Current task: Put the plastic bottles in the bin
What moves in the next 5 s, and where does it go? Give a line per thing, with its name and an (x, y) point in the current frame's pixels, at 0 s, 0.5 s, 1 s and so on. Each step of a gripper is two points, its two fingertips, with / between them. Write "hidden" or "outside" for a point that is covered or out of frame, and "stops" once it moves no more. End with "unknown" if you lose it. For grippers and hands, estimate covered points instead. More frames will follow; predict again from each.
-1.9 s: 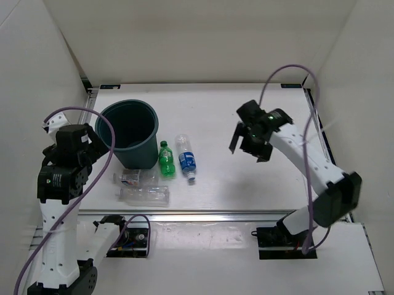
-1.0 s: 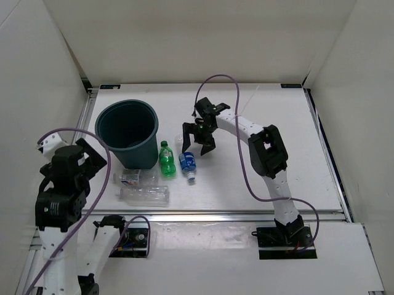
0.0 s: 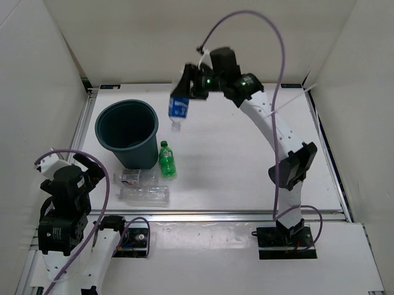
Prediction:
blue-labelled water bottle: (179, 102) (127, 120) (136, 131) (138, 133) (138, 133) (138, 133) (138, 133) (138, 133) (138, 133) (138, 133) (131, 134)
green plastic bottle: (167, 160) (167, 160) (167, 160) (167, 160) (167, 160) (168, 161) (175, 162) (180, 164) (197, 161) (176, 127) (142, 112)
robot's left gripper: (74, 180)/(94, 163) (82, 181)/(102, 164) (88, 180)/(105, 162) (90, 186)/(105, 167) (90, 187)/(105, 167) (91, 187)/(106, 167) (94, 192)/(109, 172) (96, 190)/(111, 171) (96, 192)/(111, 173) (99, 192)/(111, 172) (112, 182)/(124, 162)
robot's right gripper: (171, 96)/(182, 97) (118, 113)/(135, 105) (205, 84)/(222, 89) (176, 146)/(189, 154) (164, 149)/(176, 157) (165, 154)/(173, 160) (189, 156)/(190, 156) (171, 152)/(187, 156) (184, 163)/(194, 166) (178, 78)/(190, 81) (134, 116)/(151, 112)

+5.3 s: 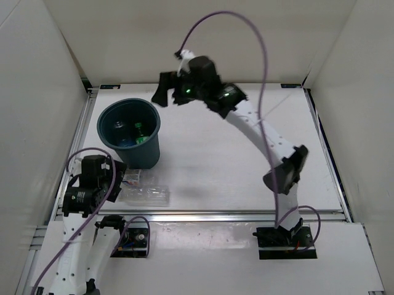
large clear plastic bottle: (143, 195) (143, 195) (141, 190) (127, 162) (118, 135) (123, 135) (126, 138) stops
clear bottle with small label: (136, 178) (136, 178) (136, 178) (136, 178) (136, 178) (136, 178) (136, 178) (136, 178) (135, 177) (136, 178) (124, 160)
robot's left gripper: (120, 187)/(127, 166) (133, 201)/(134, 180) (138, 200)/(138, 189) (116, 165)/(115, 151) (86, 112)/(95, 100) (72, 136)/(83, 113) (128, 193)/(127, 173) (136, 191)/(135, 172) (136, 186)/(134, 171) (135, 178)/(134, 173) (120, 169)/(119, 161)
robot's right gripper: (153, 99)/(172, 95) (177, 100)/(198, 96) (192, 105)/(213, 102) (202, 107)/(223, 109) (203, 108)/(222, 110) (213, 117)/(233, 120) (212, 121)/(232, 124) (213, 124)/(232, 127) (218, 127)/(237, 130) stops

